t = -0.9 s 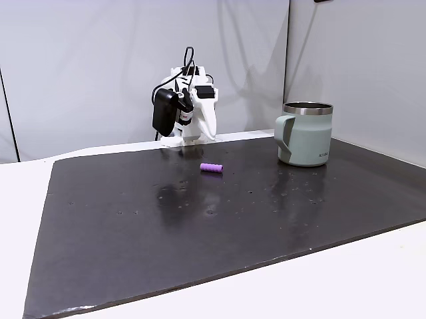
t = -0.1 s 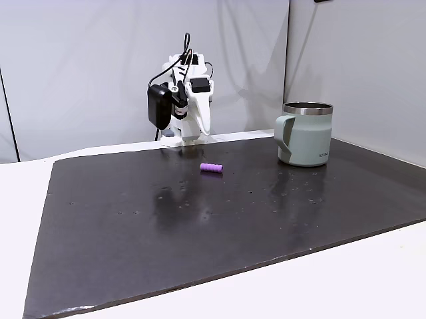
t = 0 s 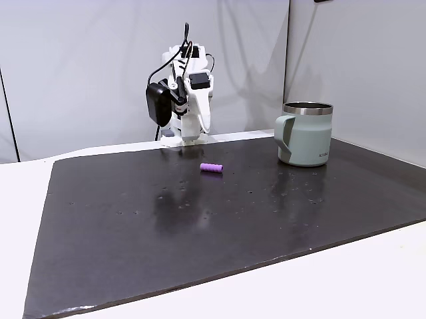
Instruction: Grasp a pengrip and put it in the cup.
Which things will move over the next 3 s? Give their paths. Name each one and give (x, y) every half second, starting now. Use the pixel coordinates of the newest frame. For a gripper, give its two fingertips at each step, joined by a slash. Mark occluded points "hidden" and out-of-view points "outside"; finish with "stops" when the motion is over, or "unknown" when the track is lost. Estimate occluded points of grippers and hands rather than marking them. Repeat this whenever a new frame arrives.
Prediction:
purple pen grip: (211, 167) (211, 167) (211, 167) (213, 162) (215, 156) (250, 108) (297, 88)
white robot gripper: (207, 132)/(206, 131) (210, 132)/(212, 134) (206, 164)/(212, 158) (211, 162)/(213, 157) (216, 159)/(215, 156) (253, 110)/(248, 108) (301, 88)/(294, 88)

